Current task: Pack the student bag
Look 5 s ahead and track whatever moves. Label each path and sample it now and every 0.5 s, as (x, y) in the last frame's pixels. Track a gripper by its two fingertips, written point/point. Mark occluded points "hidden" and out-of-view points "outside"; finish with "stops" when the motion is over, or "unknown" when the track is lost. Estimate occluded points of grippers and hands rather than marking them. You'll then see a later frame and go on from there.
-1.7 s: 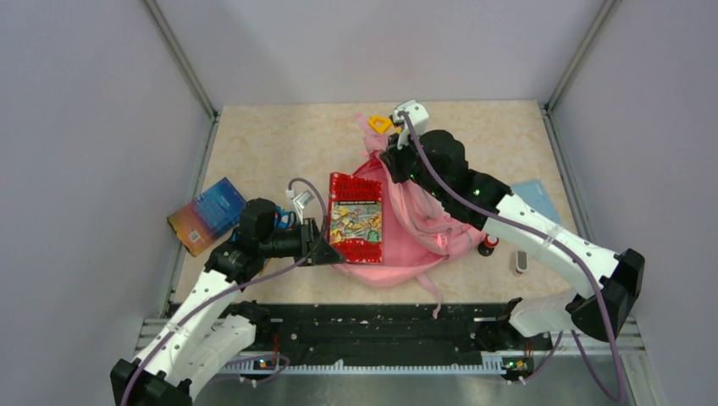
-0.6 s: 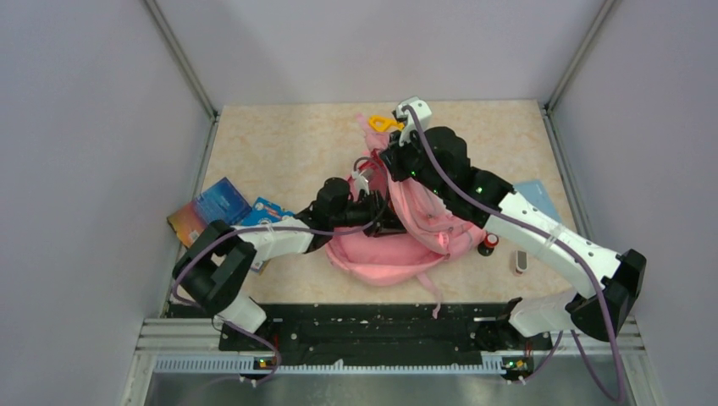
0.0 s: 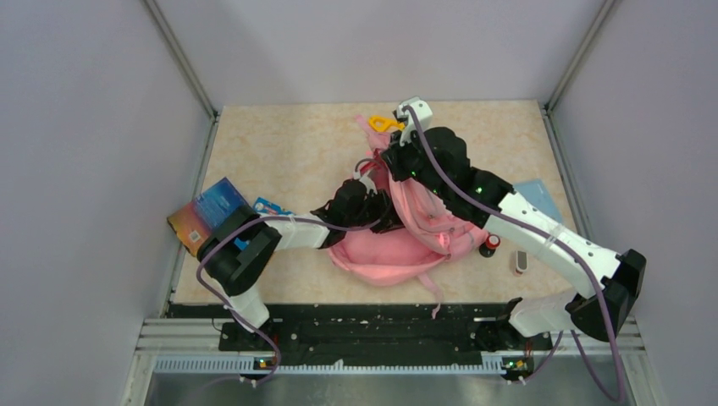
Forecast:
blue and orange book: (209, 216) (209, 216) (209, 216) (209, 216) (209, 216) (209, 216) (216, 207) (222, 199) stops
robot's left gripper: (408, 222)/(411, 221) (387, 212)/(407, 209) (320, 201)/(346, 196) (238, 211)/(255, 190) (183, 244)/(188, 215) (184, 255)/(188, 227) (202, 247)/(206, 225) (200, 235)/(206, 212) (192, 241)/(197, 216) (190, 231)/(194, 209) (191, 223)/(193, 211)

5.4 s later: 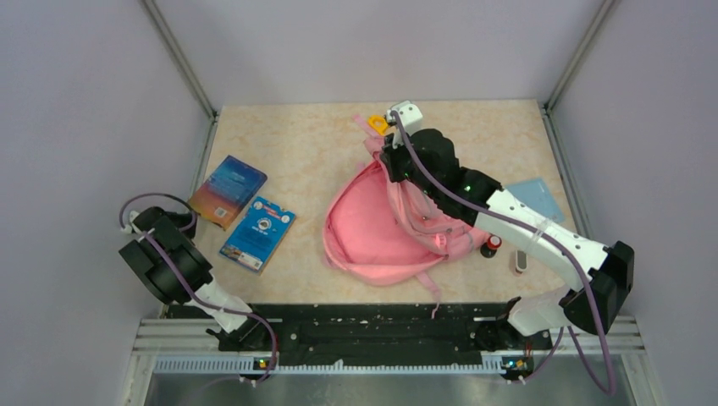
blue and orange book: (228, 193) (230, 191) (230, 191) (233, 190) (236, 187) (240, 183) (243, 179) (247, 175) (249, 168) (249, 157) (259, 178)
robot's left gripper: (195, 214)/(195, 214) (198, 213)/(198, 213) (187, 220)/(190, 204) (198, 215)/(201, 201) (203, 207)/(205, 194) (205, 202)/(205, 190) (208, 197)/(208, 188) (214, 187)/(215, 185) (216, 174)/(216, 174) (223, 160)/(223, 160) (243, 174)/(243, 174)
robot's right gripper: (383, 154)/(384, 153) (383, 154)/(384, 153) (383, 153)/(384, 153) (380, 154)/(381, 153) (378, 154)/(379, 154) (377, 155)/(378, 154) (376, 154)/(377, 154) (376, 154)/(377, 153) (378, 159)/(379, 159) (383, 167)/(384, 166) (383, 169)/(384, 169)

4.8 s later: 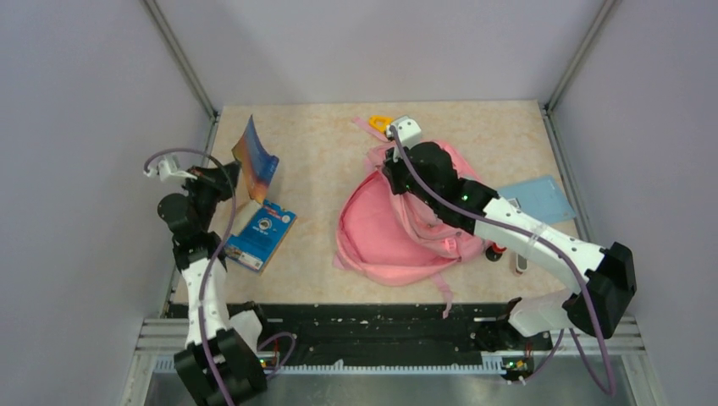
blue and orange book: (255, 162) (264, 196) (270, 218) (270, 218) (275, 217) (274, 209) (307, 210) (360, 229) (386, 223) (412, 215) (423, 212)
robot's left gripper: (237, 161)/(237, 161) (250, 206)/(256, 198) (235, 209)/(249, 191) (249, 206)/(260, 190) (261, 197)/(263, 192) (255, 184)/(257, 181) (290, 175)/(294, 173) (349, 193)/(353, 192) (377, 196)/(381, 193) (395, 184)/(398, 180) (399, 183)/(405, 177)
robot's right gripper: (384, 167)/(385, 167) (383, 169)/(384, 169) (383, 172)/(384, 171) (389, 172)/(390, 171) (391, 172)/(392, 171) (395, 172)/(396, 171) (401, 167)/(402, 166) (401, 165)/(402, 165) (397, 163)/(397, 162) (397, 161)/(398, 161) (402, 158)/(403, 158)

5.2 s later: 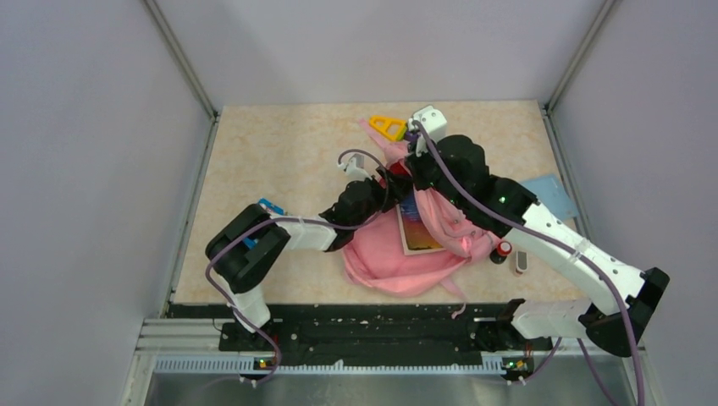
red book: (423, 200) (423, 201) (424, 202) (425, 202) (427, 202) (431, 204) (433, 204) stops
blue and orange book: (423, 214) (431, 232) (432, 236) (436, 234) (444, 225) (446, 221) stops
bright blue book: (259, 236) (259, 236) (259, 236) (259, 236) (259, 236) (259, 236) (259, 236) (259, 236) (260, 236) (264, 239) (271, 244)
robot's left gripper: (400, 192)/(416, 182) (395, 226)/(416, 220) (408, 247)/(419, 244) (415, 240)/(417, 240) (425, 214)/(425, 214) (391, 192)/(408, 189) (290, 191)/(316, 185) (242, 211)/(265, 200) (247, 215)/(268, 205) (256, 212)/(274, 203) (269, 218)/(278, 213)

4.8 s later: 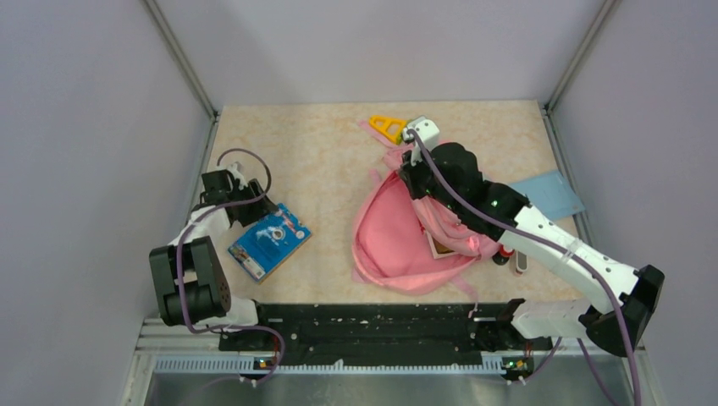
bright blue book: (269, 242) (275, 246) (283, 249) (291, 254) (293, 256) (296, 256) (316, 259) (328, 264) (338, 267) (347, 275) (351, 275)
robot's left gripper: (264, 216)/(277, 209) (279, 216)/(281, 215) (297, 221)/(297, 221) (330, 216)/(332, 215) (254, 226)/(274, 206) (250, 254)/(267, 231) (295, 244)/(314, 229) (295, 249)/(313, 240) (309, 246)/(324, 239) (320, 254)/(325, 251) (328, 248)/(328, 248)

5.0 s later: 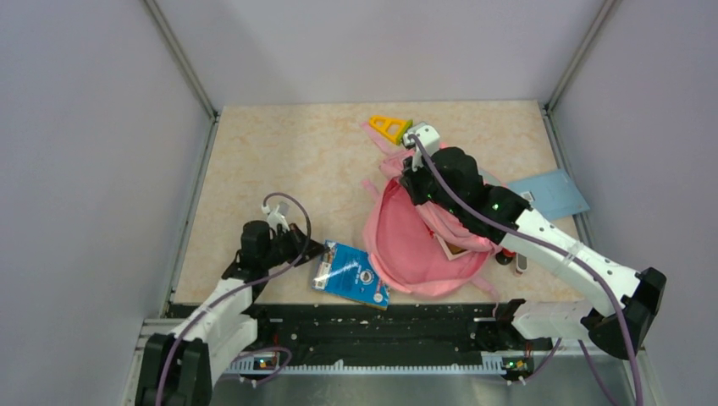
bright blue book: (351, 275) (324, 239) (342, 210) (366, 229) (372, 254) (355, 280) (343, 296) stops
robot's left gripper: (328, 248)/(328, 248) (309, 214)/(309, 214) (316, 173)/(316, 173) (344, 181)/(344, 181) (350, 225)/(351, 225) (339, 240)/(352, 235) (333, 255)/(349, 251) (305, 244)/(325, 237) (293, 281)/(314, 266) (300, 310)/(319, 292) (319, 312)/(334, 294)
robot's right gripper: (401, 178)/(402, 177) (401, 177)/(402, 177) (402, 177)/(402, 177) (402, 176)/(403, 176) (401, 178)/(402, 177) (399, 178)/(400, 177) (398, 178)/(399, 177) (382, 190)/(408, 173) (335, 266)/(353, 248) (346, 293)/(366, 278) (344, 297)/(363, 285)

